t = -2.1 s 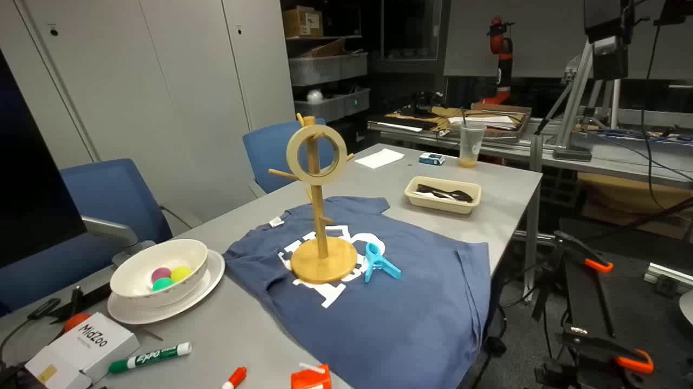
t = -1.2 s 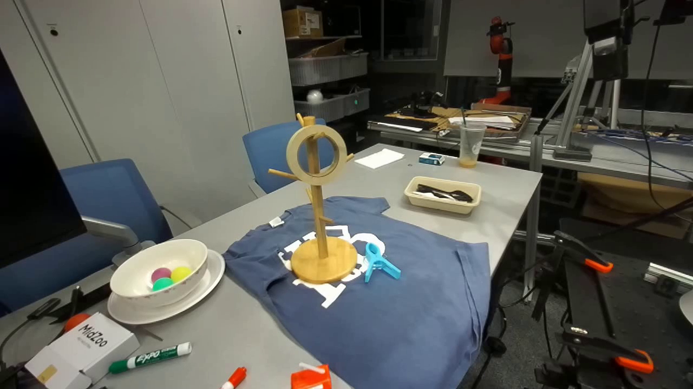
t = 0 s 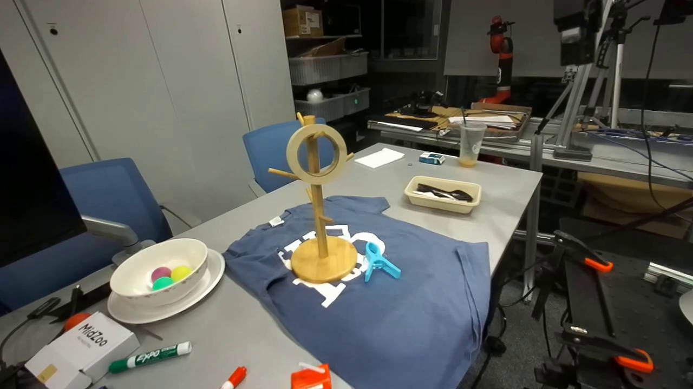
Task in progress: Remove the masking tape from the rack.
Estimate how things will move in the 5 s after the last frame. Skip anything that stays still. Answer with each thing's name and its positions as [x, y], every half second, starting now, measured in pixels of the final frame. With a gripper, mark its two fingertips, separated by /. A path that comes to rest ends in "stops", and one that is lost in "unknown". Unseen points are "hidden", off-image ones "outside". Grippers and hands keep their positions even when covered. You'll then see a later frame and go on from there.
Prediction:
gripper: [583, 63]/[570, 64] [509, 51]/[490, 53] [507, 59]/[489, 62] [484, 91]/[468, 96] [435, 123]/[415, 129] [413, 128]/[391, 136] [404, 130]/[377, 138] [391, 145]/[360, 154] [380, 150]/[346, 157] [366, 140]/[332, 147] [359, 143]/[325, 151]

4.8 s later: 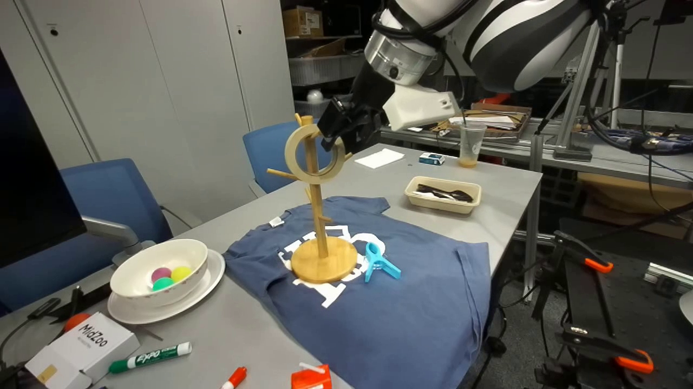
roll of masking tape: [315, 153] [314, 153] [318, 153] [320, 153] [322, 150] [333, 141] [360, 164] [389, 194] [410, 230] [404, 215] [404, 211]
gripper: [360, 139]/[326, 147] [359, 150]/[325, 158] [350, 155]/[334, 159] [345, 153]/[337, 155] [347, 152]/[339, 153] [360, 145]/[351, 146] [384, 161]/[376, 162] [413, 190]/[405, 192] [435, 230]/[426, 232] [428, 215]/[419, 217] [428, 204]/[418, 205]

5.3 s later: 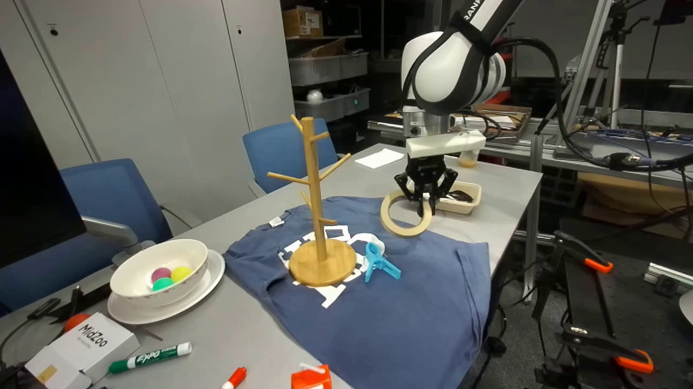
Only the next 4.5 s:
roll of masking tape: [406, 212] [411, 225] [414, 248] [415, 254] stops
gripper: [431, 212]/[422, 214] [437, 225]/[427, 227] [443, 219]/[419, 223] [445, 212]/[409, 218] [437, 183]/[403, 193] [436, 150]/[401, 159] [432, 125]/[398, 132] [428, 110]/[395, 114] stops

